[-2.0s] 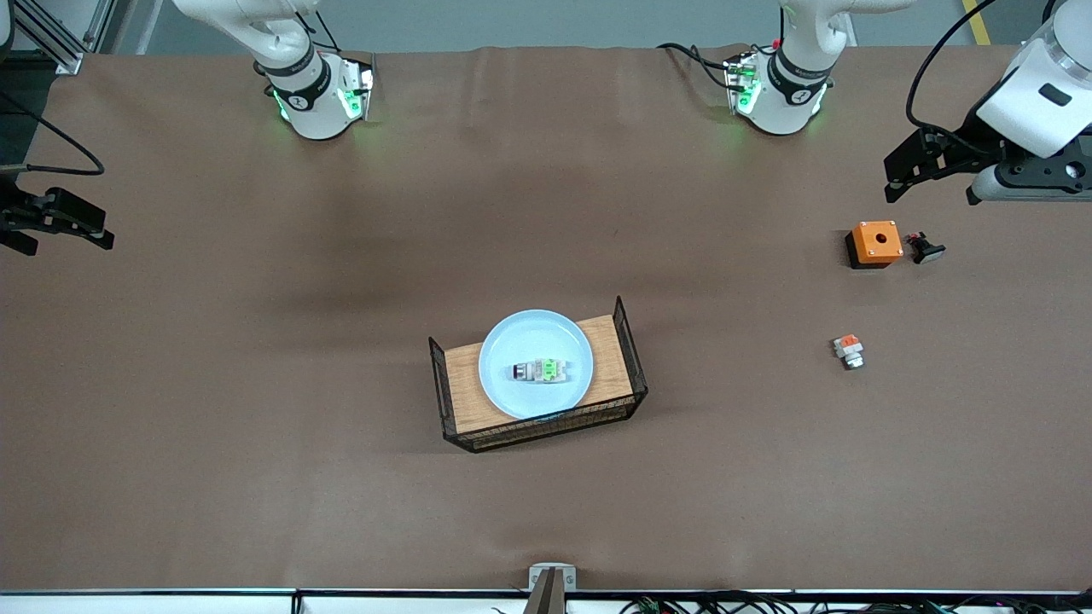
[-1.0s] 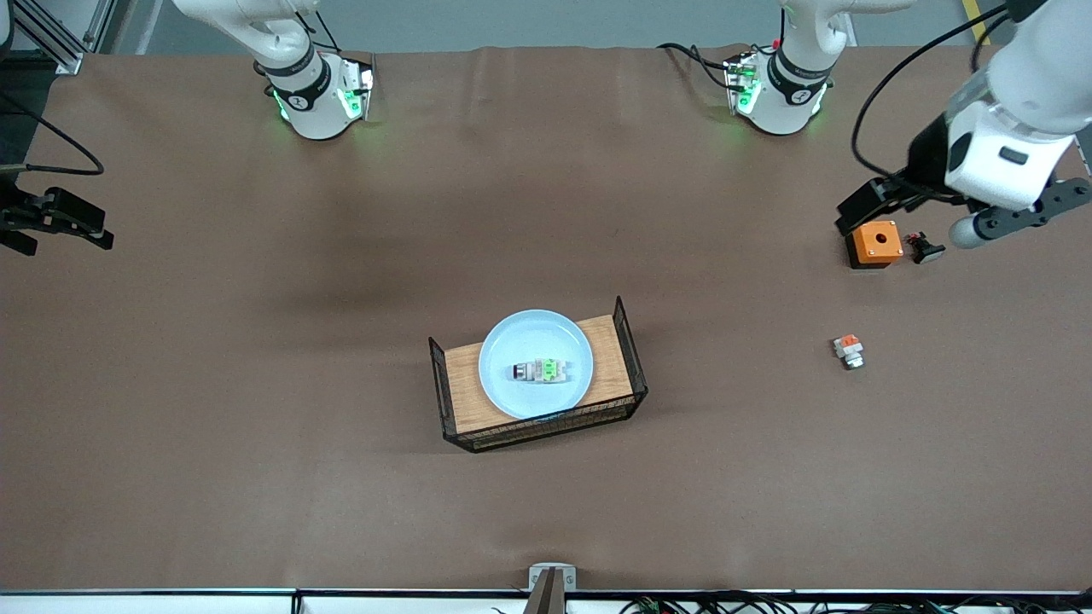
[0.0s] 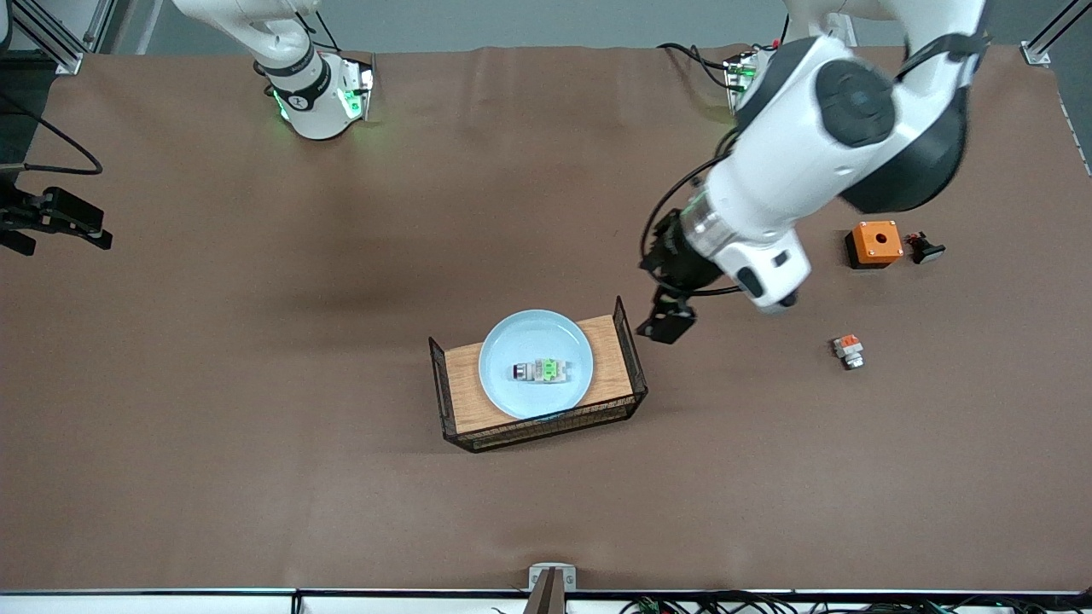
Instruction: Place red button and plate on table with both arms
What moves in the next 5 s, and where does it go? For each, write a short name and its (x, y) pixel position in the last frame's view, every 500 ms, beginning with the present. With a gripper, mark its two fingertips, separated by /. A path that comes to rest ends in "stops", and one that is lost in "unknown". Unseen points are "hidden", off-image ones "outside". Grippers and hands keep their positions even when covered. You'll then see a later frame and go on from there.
white and green push button: (541, 370) (541, 370) (541, 370) (541, 370) (541, 370) (541, 370) (541, 370) (542, 369) (545, 368) (565, 351) (662, 280)
robot's left gripper: (644, 331)/(646, 270) (587, 365)/(585, 310) (572, 376)/(570, 322) (560, 383)/(558, 330) (545, 384)/(546, 333) (544, 388)/(545, 338) (543, 389)/(545, 340) (543, 390)/(545, 345) (542, 381)/(543, 359) (571, 363)/(574, 339) (658, 294)/(676, 274)
robot's right gripper: (35, 248)/(107, 243) (35, 253)/(105, 249) (30, 254)/(99, 252) (39, 257)/(108, 254) (60, 257)/(128, 257) (56, 257)/(123, 257) (66, 266)/(132, 267) (66, 268)/(132, 269) (69, 263)/(134, 263) (114, 260)/(174, 264) (206, 255)/(258, 267)

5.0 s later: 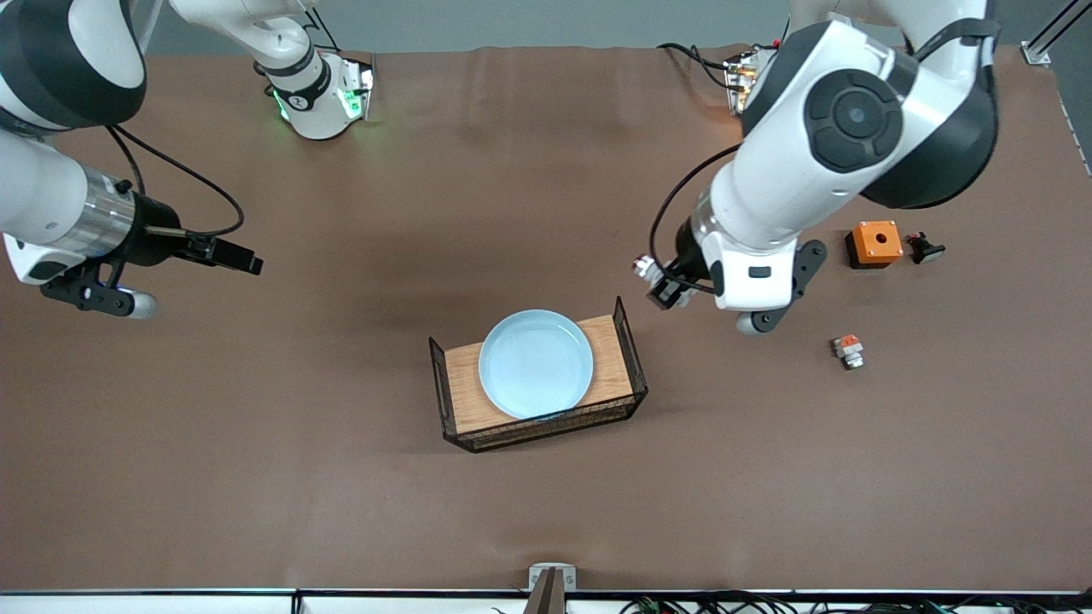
white and green push button: (662, 280) (737, 297) (775, 313) (796, 333) (792, 351) (796, 359) stops
robot's left gripper: (658, 294)/(676, 274) (726, 305)/(749, 295) (771, 322)/(793, 320) (783, 335)/(804, 337) (780, 355)/(799, 355) (786, 362)/(805, 362) (783, 371)/(820, 371) (814, 370)/(864, 367) (867, 286)/(927, 286) (911, 202)/(980, 203) (925, 161)/(998, 161)
robot's right gripper: (206, 255)/(258, 267) (276, 257)/(323, 281) (363, 260)/(403, 295) (406, 272)/(445, 307) (450, 294)/(485, 328) (474, 303)/(510, 334) (479, 314)/(517, 342) (476, 317)/(513, 345) (484, 328)/(510, 347) (488, 331)/(508, 345) (495, 333)/(505, 340)

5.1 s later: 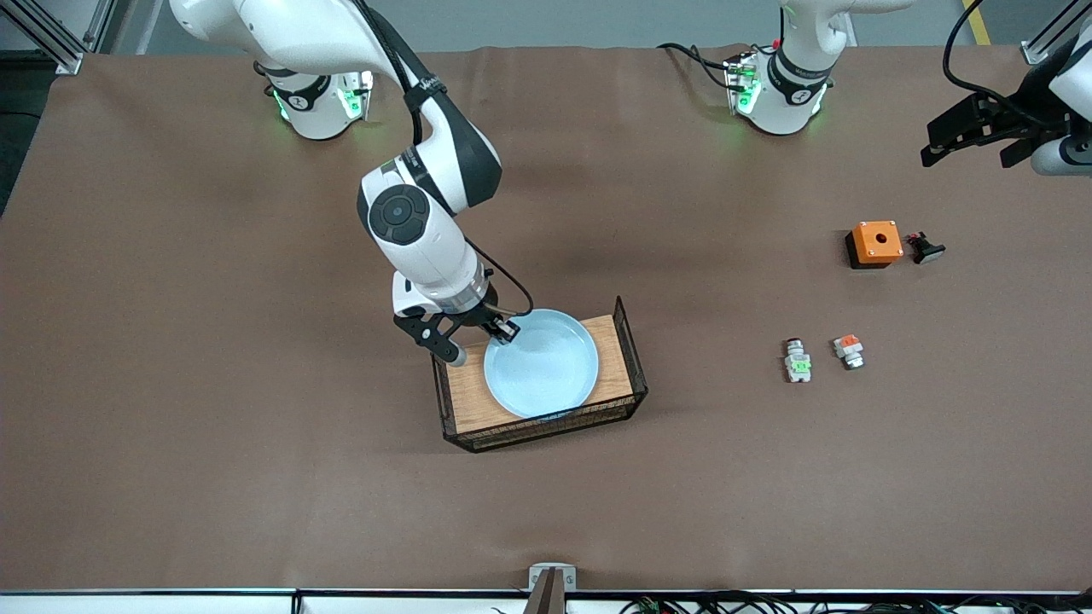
light blue plate: (541, 363) (544, 363) (543, 363) (537, 362) (526, 359) (497, 335) (445, 317) (385, 312) (324, 308) (291, 316) (270, 327)
robot's left gripper: (926, 161)/(999, 162) (911, 163)/(985, 165) (904, 168)/(979, 170) (897, 169)/(972, 175) (897, 169)/(973, 175) (897, 169)/(973, 175) (898, 169)/(973, 175) (897, 169)/(972, 174) (897, 169)/(972, 174) (891, 169)/(966, 173) (888, 168)/(961, 173)
robot's right gripper: (496, 333)/(505, 340) (499, 334)/(503, 337) (501, 336)/(501, 336) (496, 332)/(497, 332) (481, 327)/(482, 328) (457, 307)/(458, 308) (375, 273)/(376, 274) (303, 285)/(304, 285) (248, 299)/(249, 299) (250, 333)/(251, 333) (221, 347)/(222, 346)

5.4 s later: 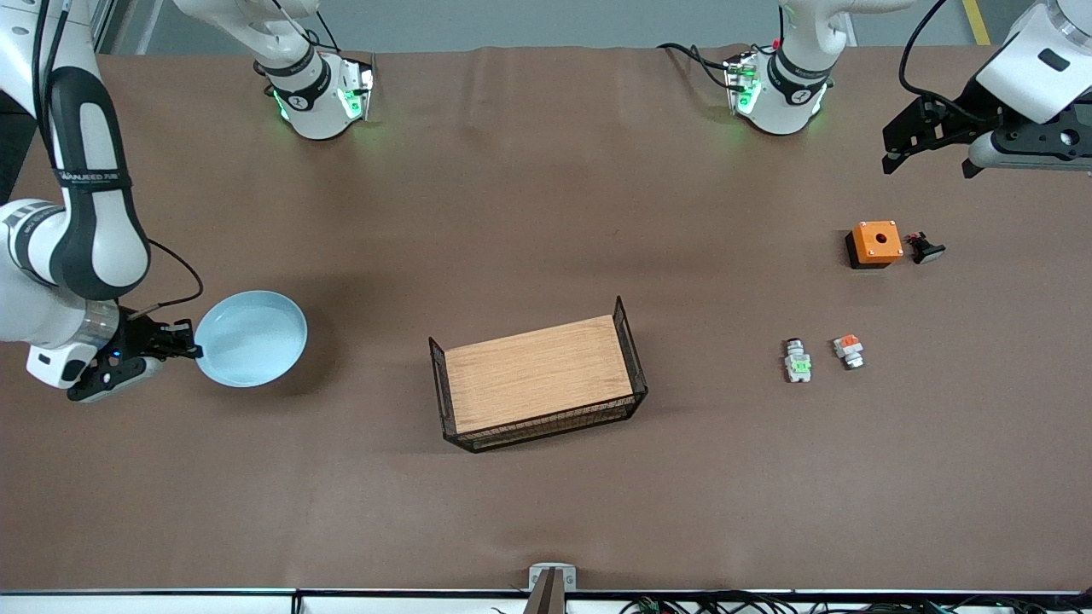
robot's right gripper: (195, 352)/(196, 352) (186, 361)/(187, 360) (192, 370)/(193, 370) (195, 373)/(200, 371) (184, 386)/(208, 373) (164, 388)/(211, 365) (129, 335)/(188, 322) (75, 284)/(146, 273) (36, 287)/(108, 281) (42, 256)/(109, 243) (23, 229)/(97, 218)

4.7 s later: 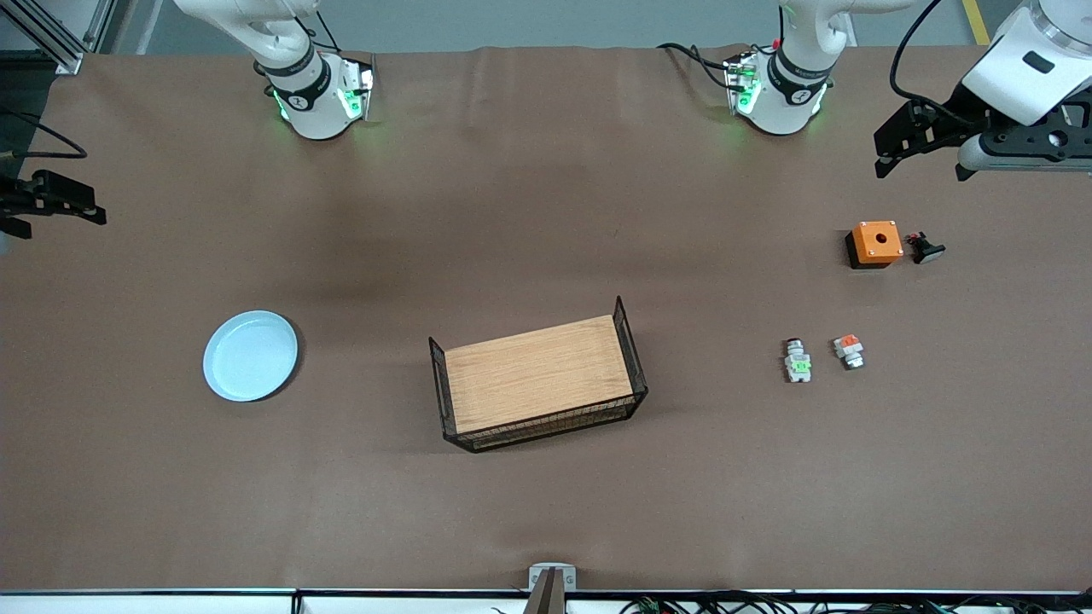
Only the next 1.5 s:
robot's right gripper: (33, 232)/(102, 219) (18, 233)/(94, 223) (56, 251)/(123, 247) (68, 253)/(137, 248)

